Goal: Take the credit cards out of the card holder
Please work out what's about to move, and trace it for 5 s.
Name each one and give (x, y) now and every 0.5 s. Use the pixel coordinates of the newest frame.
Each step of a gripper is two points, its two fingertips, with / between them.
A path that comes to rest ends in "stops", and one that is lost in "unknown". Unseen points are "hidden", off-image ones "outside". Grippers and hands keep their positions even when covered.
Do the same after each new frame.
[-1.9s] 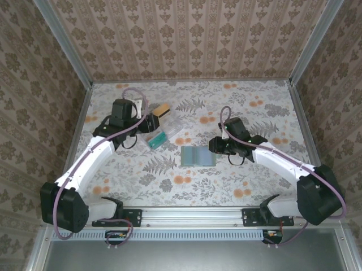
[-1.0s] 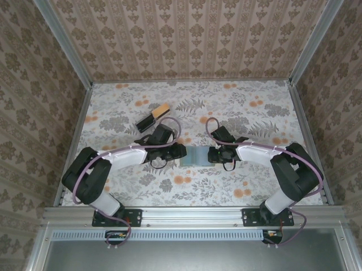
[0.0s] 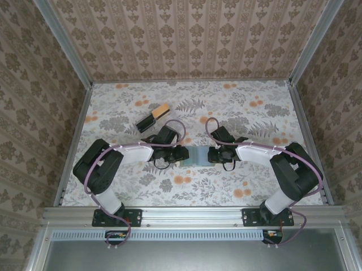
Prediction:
robot's left gripper: (183, 158)/(188, 157) (184, 158)/(194, 155) (183, 158)/(193, 156) (181, 156)/(191, 155) (183, 158)/(192, 156) (182, 159)/(192, 157) (184, 159)/(194, 157) (189, 158)/(199, 157) (200, 153)/(208, 152) (201, 155)/(209, 155) (186, 153)/(186, 152)
robot's right gripper: (210, 159)/(214, 159) (210, 159)/(214, 159) (210, 159)/(214, 159) (210, 159)/(214, 159) (210, 159)/(214, 159) (210, 159)/(214, 159) (210, 159)/(214, 159) (210, 159)/(214, 159) (212, 159)/(216, 159) (215, 155)/(219, 155) (204, 153)/(206, 154)

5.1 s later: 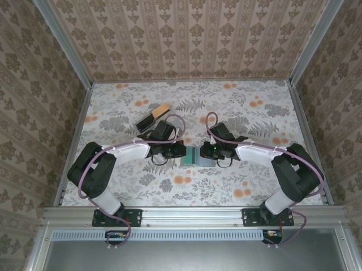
teal credit card: (189, 155) (189, 155) (190, 155) (191, 155) (192, 155) (193, 155) (193, 155) (196, 155) stops
robot's right gripper: (201, 153)/(203, 154) (196, 155)/(199, 155) (195, 155)/(198, 156) (196, 156)/(196, 156) (199, 155)/(199, 155) (199, 155)/(199, 155) (200, 155)/(200, 155) (202, 156)/(202, 156) stops

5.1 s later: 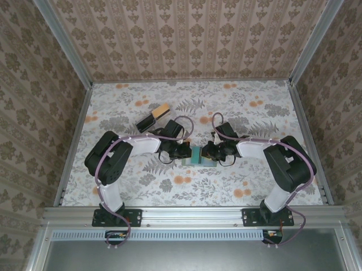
teal credit card: (196, 155) (197, 155) (202, 155) (208, 150) (208, 138) (200, 124) (194, 122) (193, 122) (183, 128) (173, 133) (165, 138)
robot's left gripper: (190, 157)/(190, 157) (190, 157)/(190, 157) (190, 157)/(190, 156) (185, 154)/(189, 153) (180, 128)/(188, 125) (182, 123)/(185, 120) (187, 124)/(189, 122) (188, 120)/(188, 120) (180, 126)/(180, 126) (162, 136)/(162, 136) (157, 138)/(157, 138)
robot's right gripper: (202, 155)/(204, 156) (202, 155)/(202, 155) (208, 156)/(208, 156) (217, 152)/(217, 152) (214, 138)/(214, 138) (205, 122)/(205, 122) (200, 122)/(200, 122) (198, 123)/(199, 124) (197, 123)/(205, 129) (202, 127)/(213, 132) (204, 128)/(214, 133)

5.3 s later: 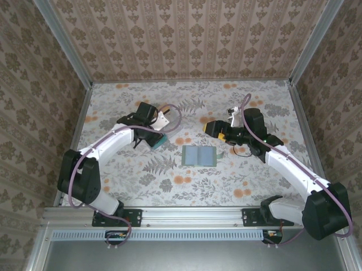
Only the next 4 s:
robot's left gripper: (157, 137)/(157, 137) (157, 136)/(157, 136) (158, 137)/(158, 137) (157, 138)/(159, 140) (153, 136)/(157, 140) (145, 123)/(160, 133) (128, 118)/(149, 120) (94, 147)/(116, 140) (99, 139)/(119, 134)
robot's right gripper: (204, 129)/(215, 134) (204, 129)/(215, 134) (204, 128)/(215, 134) (204, 128)/(215, 134) (204, 128)/(215, 134) (206, 130)/(217, 135) (211, 136)/(226, 141) (232, 129)/(253, 133) (245, 124)/(266, 126)

